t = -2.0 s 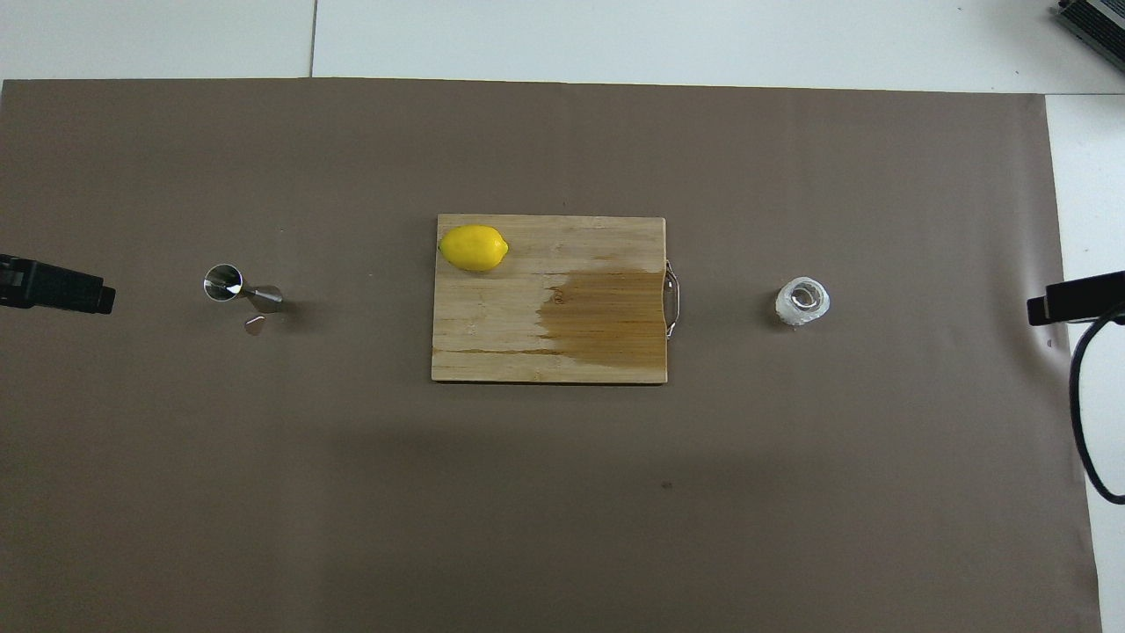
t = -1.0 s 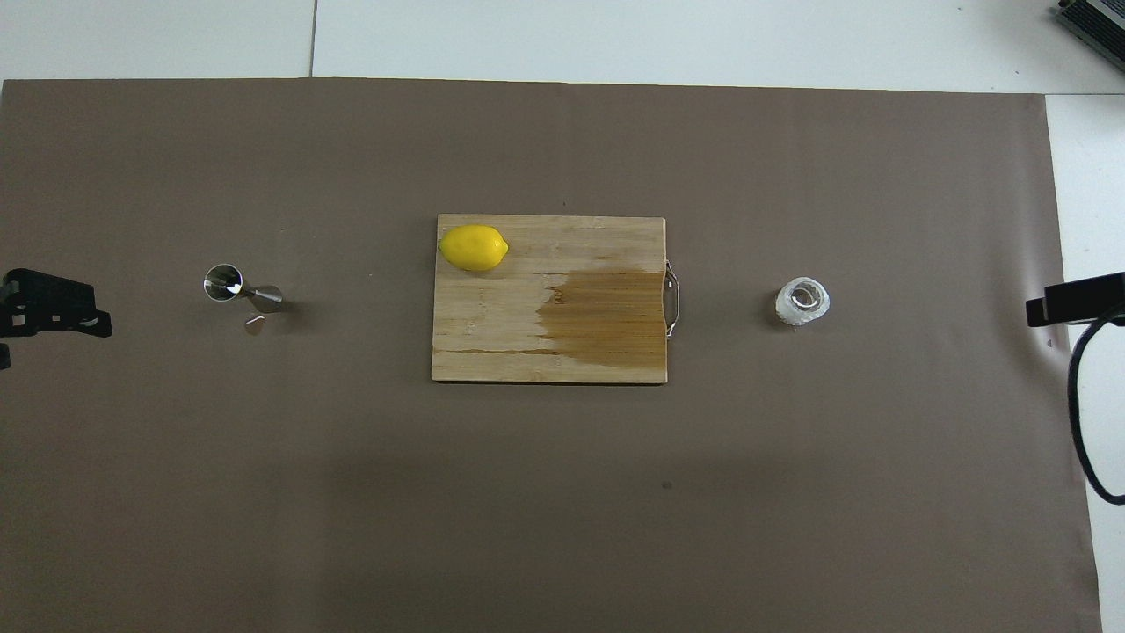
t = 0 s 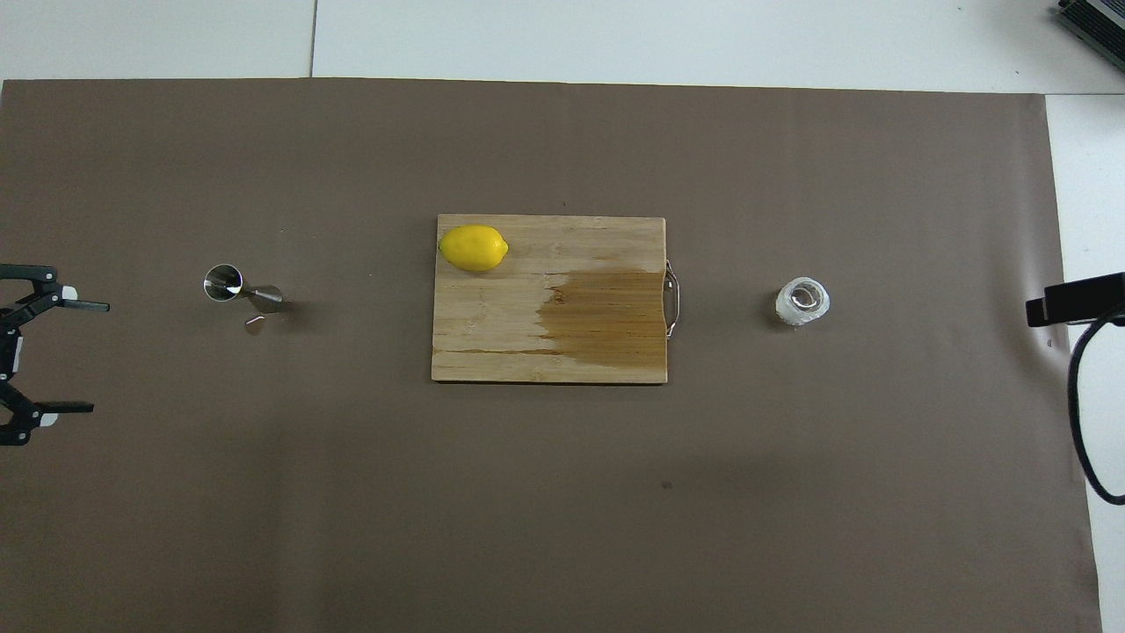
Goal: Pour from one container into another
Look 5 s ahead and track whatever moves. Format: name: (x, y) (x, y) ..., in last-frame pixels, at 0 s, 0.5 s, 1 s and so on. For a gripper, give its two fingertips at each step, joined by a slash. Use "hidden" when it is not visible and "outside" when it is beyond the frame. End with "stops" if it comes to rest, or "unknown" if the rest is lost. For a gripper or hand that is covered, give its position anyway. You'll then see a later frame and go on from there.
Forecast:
robot's left gripper: (97, 308)/(82, 401) (114, 268)/(128, 345) (153, 254)/(176, 316) (183, 264)/(205, 323) (196, 262)/(222, 319) (210, 257)/(239, 313) (213, 256)/(242, 312) (219, 262)/(245, 312) (225, 266)/(246, 304) (230, 269)/(245, 297) (235, 266)/(250, 294)

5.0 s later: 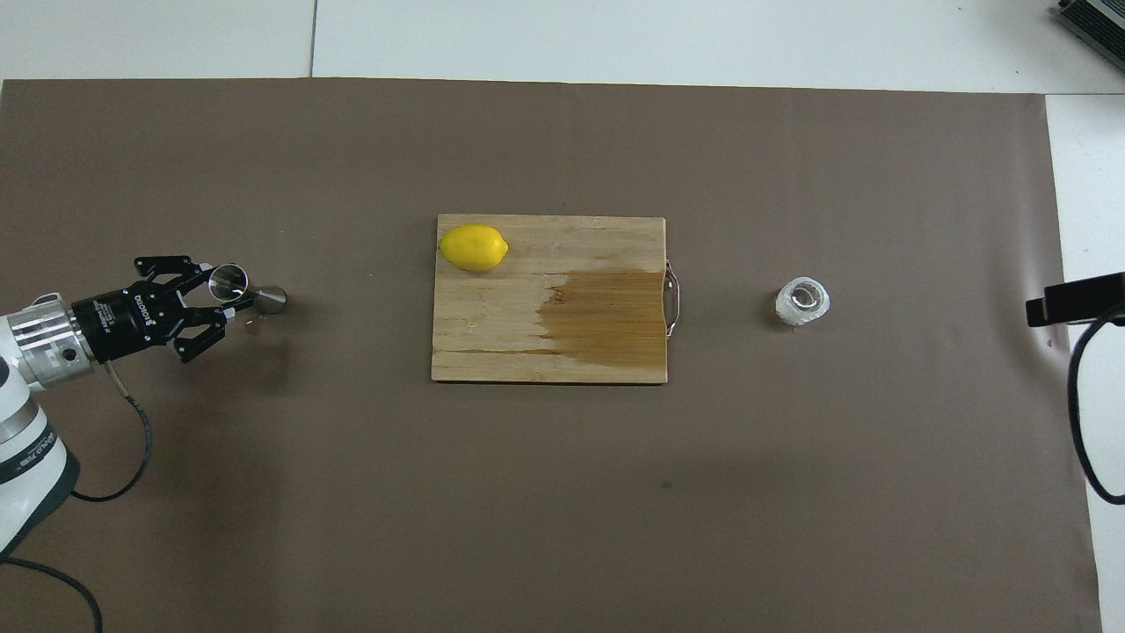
metal jigger: (246, 290) (298, 253) (395, 239) (482, 241) (528, 270) (568, 274) (590, 277) (597, 281) (599, 283) (601, 290) (601, 292)
robot's left gripper: (234, 267)/(248, 296) (289, 230)/(302, 261) (383, 207)/(399, 238) (469, 216)/(492, 240) (516, 244)/(540, 267) (561, 249)/(584, 273) (587, 253)/(609, 278) (590, 254)/(610, 280) (592, 258)/(613, 283) (585, 255)/(616, 293) (576, 251)/(617, 301)

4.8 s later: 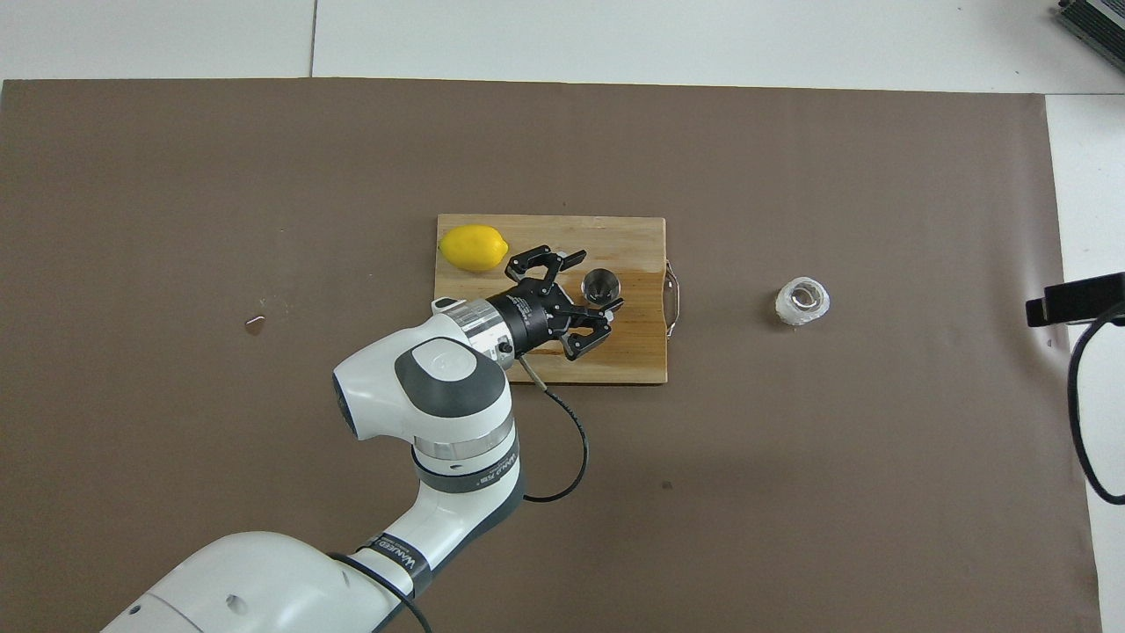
robot's left gripper: (582, 253)/(617, 296) (577, 249)/(619, 300) (568, 220)/(614, 276) (516, 170)/(557, 232) (452, 159)/(468, 234) (341, 165)/(327, 239) (296, 158)/(251, 215) (223, 171)/(148, 194) (147, 234)/(52, 247) (133, 286)/(31, 299) (144, 309)/(42, 320)
robot's right gripper: outside/(1038, 313) outside/(1038, 313) outside/(1037, 316) outside/(1039, 356) (1097, 291)/(1040, 363) (998, 264)/(975, 339) (900, 250)/(898, 317) (830, 263)/(833, 324) (802, 267)/(804, 326) (786, 273)/(789, 329) (783, 285)/(784, 317)

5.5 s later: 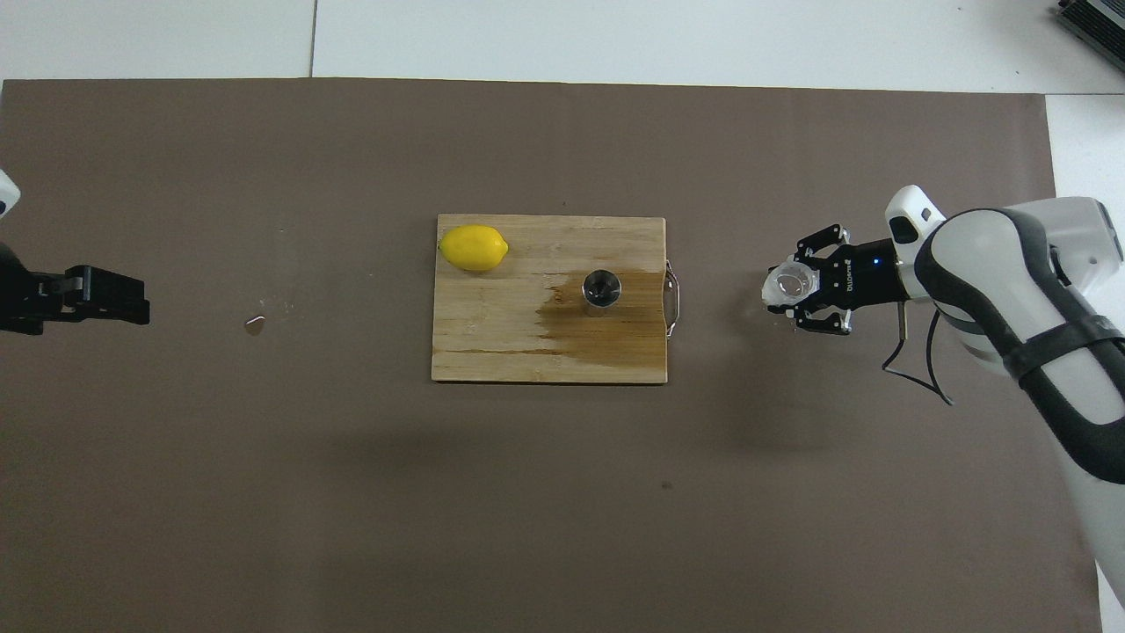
small clear glass: (789, 285) (733, 269) (671, 278) (636, 284) (630, 285) (629, 283) (626, 279) (641, 270) (678, 258) (765, 271) (810, 299)
robot's right gripper: (770, 273)/(769, 306) (722, 262)/(715, 296) (665, 271)/(653, 306) (643, 273)/(632, 309) (642, 274)/(631, 310) (640, 266)/(629, 303) (628, 266)/(621, 304) (634, 256)/(626, 295) (671, 241)/(666, 281) (752, 254)/(753, 291) (794, 285)/(797, 320)

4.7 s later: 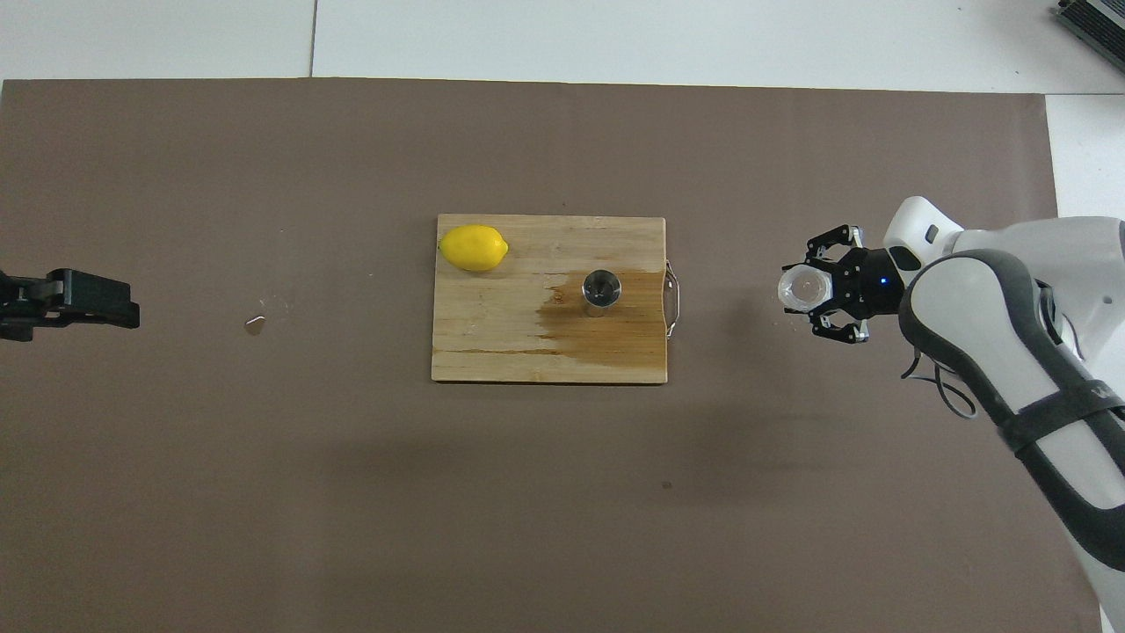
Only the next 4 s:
small clear glass: (805, 288) (814, 309) stops
robot's right gripper: (786, 270)/(788, 306) (793, 292)/(797, 326) (795, 300)/(798, 332) (797, 294)/(800, 336) (794, 267)/(793, 330) (821, 269)/(810, 334) (891, 291)/(859, 350) (980, 322)/(915, 359) (1063, 329)/(971, 324)

